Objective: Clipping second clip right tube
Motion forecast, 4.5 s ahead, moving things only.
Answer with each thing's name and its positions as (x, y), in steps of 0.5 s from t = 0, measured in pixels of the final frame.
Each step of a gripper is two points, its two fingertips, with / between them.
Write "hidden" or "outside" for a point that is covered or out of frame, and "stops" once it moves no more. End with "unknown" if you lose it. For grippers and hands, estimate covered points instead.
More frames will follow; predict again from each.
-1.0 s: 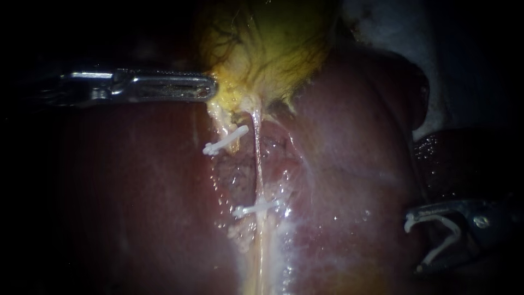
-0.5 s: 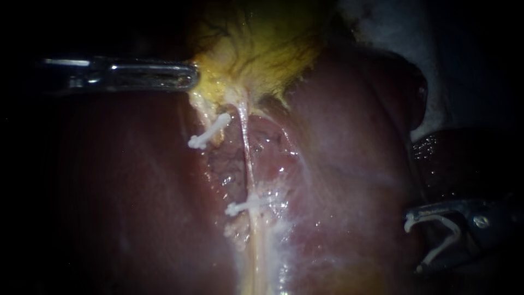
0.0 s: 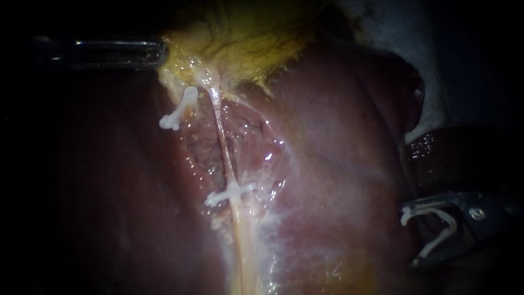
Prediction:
white surgical clip: (431, 231) (392, 211) (353, 187) (312, 164) (281, 159) (255, 167) (234, 176) (223, 182) (214, 180) (210, 178)
thin pink tube: (228, 162) (228, 162) (229, 163) (230, 164) (230, 164) (230, 165) (228, 167) (222, 168) (218, 169) (216, 169)
right gripper: (402, 208)/(413, 265) (362, 191)/(374, 251) (323, 171)/(331, 226) (284, 150)/(287, 199) (253, 148)/(255, 190) (228, 159)/(232, 195) (206, 173)/(213, 204) (192, 184)/(202, 212) (183, 185)/(191, 203) (179, 184)/(183, 195)

